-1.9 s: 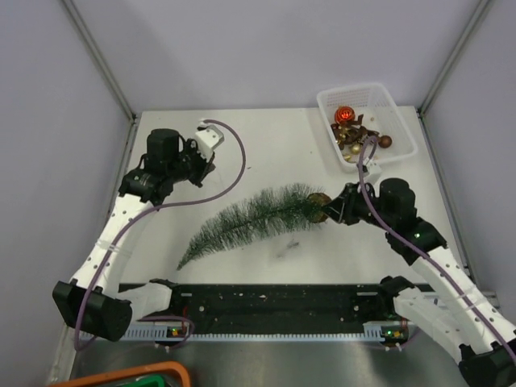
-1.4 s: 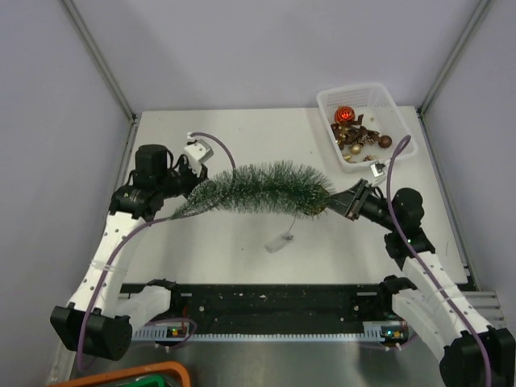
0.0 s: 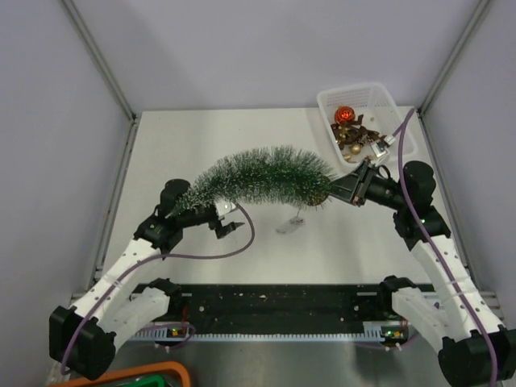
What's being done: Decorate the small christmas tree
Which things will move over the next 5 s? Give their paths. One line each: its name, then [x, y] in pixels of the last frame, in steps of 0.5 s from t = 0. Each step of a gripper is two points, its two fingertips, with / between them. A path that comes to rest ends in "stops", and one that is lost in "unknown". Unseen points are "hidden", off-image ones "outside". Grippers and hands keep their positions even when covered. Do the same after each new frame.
small green Christmas tree: [261, 177] [262, 178] [268, 171] [280, 152] [293, 141] [301, 176] [284, 205] [262, 228] [252, 220] [253, 183] [259, 159]
string lights with clear battery box: [290, 225] [292, 227] [299, 219] [309, 197] [318, 186] [320, 206] hidden [280, 273] [282, 253] [287, 218] [294, 198]
robot's left gripper: [234, 193]/[243, 222] [248, 192]/[253, 221] [244, 214]/[244, 214] [225, 226]/[225, 226] [236, 235]/[236, 235] [238, 215]/[238, 215] [237, 180]/[237, 180] [222, 145]/[222, 145] [221, 179]/[221, 179] [222, 197]/[222, 197] [227, 206]/[228, 206]
robot's right gripper: [322, 186]/[323, 188] [321, 188]/[322, 189] [322, 184]/[323, 185] [327, 178]/[329, 181] [350, 171]/[355, 174] [353, 190]/[359, 191] [338, 203]/[343, 203] [320, 217]/[325, 215] [313, 211]/[316, 209] [319, 182]/[322, 183] [333, 169]/[337, 170]

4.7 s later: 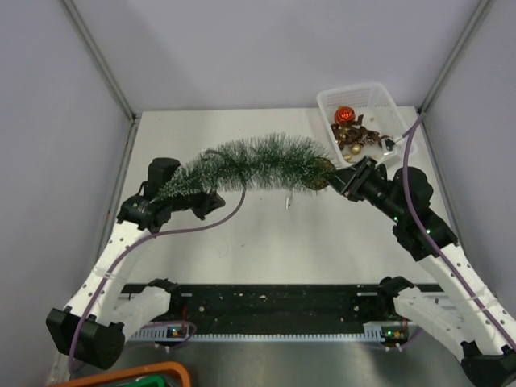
small green Christmas tree: [253, 165] [264, 153] [276, 141] [284, 147] [284, 155] [281, 156] [273, 154] [264, 151] [265, 148] [281, 150] [298, 159]
string lights with clear battery box: [289, 202] [298, 195] [307, 188] [306, 194] [312, 204] [310, 206] [305, 207] [299, 207] [297, 203] [308, 197] [322, 202]
robot's left gripper: [224, 203]/[224, 203] [231, 214]/[233, 216] [224, 218]/[235, 233] [214, 211]/[226, 234] [215, 208]/[221, 233] [231, 193]/[242, 216] [230, 190]/[246, 209] [236, 190]/[246, 200] [238, 205]/[238, 205] [232, 222]/[232, 222] [230, 210]/[230, 210]
robot's right gripper: [324, 173]/[327, 174] [336, 169]/[340, 171] [344, 167]/[348, 169] [347, 174]/[351, 177] [348, 180]/[353, 183] [347, 183]/[351, 185] [341, 175]/[344, 178] [332, 178]/[335, 181] [334, 175]/[337, 178] [353, 168]/[358, 170] [359, 177]/[364, 179]

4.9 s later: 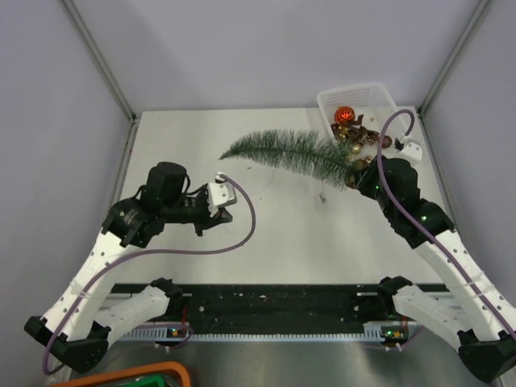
small green Christmas tree: [297, 154] [302, 174] [286, 201] [267, 227] [252, 238] [253, 222] [265, 162] [270, 153] [274, 154] [275, 163] [273, 186]
string lights with clear battery box: [322, 198] [323, 214] [316, 229] [295, 255] [297, 253] [293, 246] [300, 212] [303, 203] [305, 198] [303, 202] [304, 221]
robot's left gripper: [231, 219]/[231, 219] [228, 193]/[228, 194] [222, 162]/[222, 162] [219, 143]/[219, 143] [210, 142]/[210, 142] [221, 173]/[221, 173] [219, 191]/[220, 191] [216, 195]/[217, 196] [215, 197]/[216, 199] [203, 172]/[205, 177] [195, 151]/[205, 164]
robot's right gripper: [359, 172]/[364, 175] [356, 188]/[362, 190] [340, 208]/[346, 208] [329, 213]/[334, 212] [318, 215]/[322, 213] [325, 193]/[327, 191] [342, 168]/[345, 169] [344, 158]/[348, 159] [354, 159]/[359, 161] [342, 172]/[347, 172] [341, 182]/[346, 182]

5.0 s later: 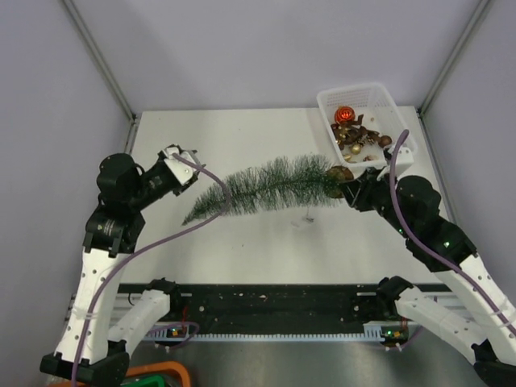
small green Christmas tree: [272, 186] [263, 201] [252, 209] [249, 213] [250, 214] [253, 207] [250, 183] [249, 173] [247, 166] stops
string lights with clear battery box: [304, 221] [301, 233] [298, 222] [301, 224] [304, 232] [300, 225] [298, 207] [307, 210] [301, 209] [287, 201] [290, 199]
robot's left gripper: [195, 151]/[204, 163] [179, 136]/[202, 150] [211, 171]/[217, 195] [217, 181]/[221, 209] [192, 154]/[213, 173] [181, 157]/[205, 162] [189, 166]/[210, 178] [180, 167]/[203, 176] [184, 177]/[207, 190] [206, 192]/[221, 215] [208, 183]/[223, 207]
robot's right gripper: [341, 182]/[346, 182] [340, 178]/[344, 176] [332, 170]/[335, 167] [330, 168]/[333, 165] [333, 166]/[336, 164] [339, 162]/[341, 159] [337, 156]/[341, 154] [337, 152]/[341, 150] [333, 150]/[337, 149] [332, 149]/[336, 148] [329, 149]/[333, 148]

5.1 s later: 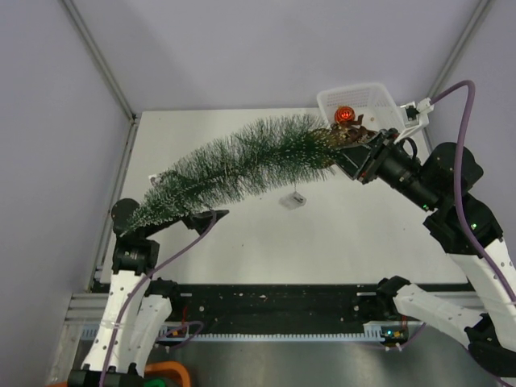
small green Christmas tree: [244, 164] [254, 150] [264, 135] [274, 120] [290, 145] [290, 181] [270, 193] [261, 159] [271, 138] [281, 135] [280, 174]
string lights with clear battery box: [293, 200] [297, 192] [301, 184] [305, 177] [311, 186] [311, 214] [305, 233] [301, 210] [296, 188] [305, 178] [312, 214]
robot's left gripper: [215, 184]/[228, 208] [228, 192]/[230, 197] [226, 198]/[226, 198] [226, 221]/[226, 221] [222, 215]/[222, 215] [212, 162]/[212, 163] [201, 140]/[201, 140] [205, 166]/[206, 166] [204, 183]/[204, 183] [203, 159]/[203, 159] [208, 158]/[208, 158]
robot's right gripper: [328, 149]/[332, 148] [331, 148]/[335, 147] [335, 146]/[339, 145] [355, 136]/[360, 137] [358, 156]/[364, 158] [354, 185]/[360, 185] [340, 194]/[345, 192] [338, 165]/[341, 165] [356, 148]/[360, 150] [354, 153]/[360, 155] [348, 180]/[354, 181]

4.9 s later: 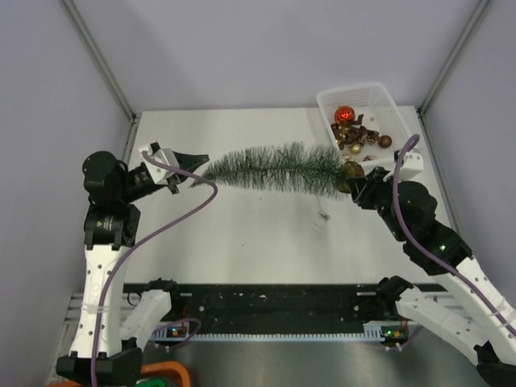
small green Christmas tree: [282, 169] [277, 179] [275, 174] [273, 165] [270, 157] [262, 156] [254, 154] [244, 160] [236, 170] [235, 178] [237, 183]
string lights with clear battery box: [321, 219] [308, 219] [309, 219] [299, 200] [292, 190] [285, 191] [278, 192] [274, 205] [273, 224] [273, 233] [274, 235]
robot's left gripper: [207, 156]/[208, 156] [213, 173]/[213, 173] [215, 188]/[215, 188] [216, 199]/[218, 205] [203, 168]/[207, 175] [196, 159]/[205, 176] [173, 147]/[195, 160] [173, 147]/[196, 152] [186, 147]/[194, 150] [185, 162]/[198, 166] [178, 179]/[205, 185]
robot's right gripper: [351, 178]/[357, 178] [343, 182]/[348, 181] [357, 174]/[362, 174] [349, 166]/[353, 168] [346, 167]/[349, 170] [337, 168]/[340, 172] [325, 174]/[327, 177] [307, 192]/[310, 195] [290, 199]/[293, 201] [288, 209]/[292, 211] [292, 207]/[295, 210]

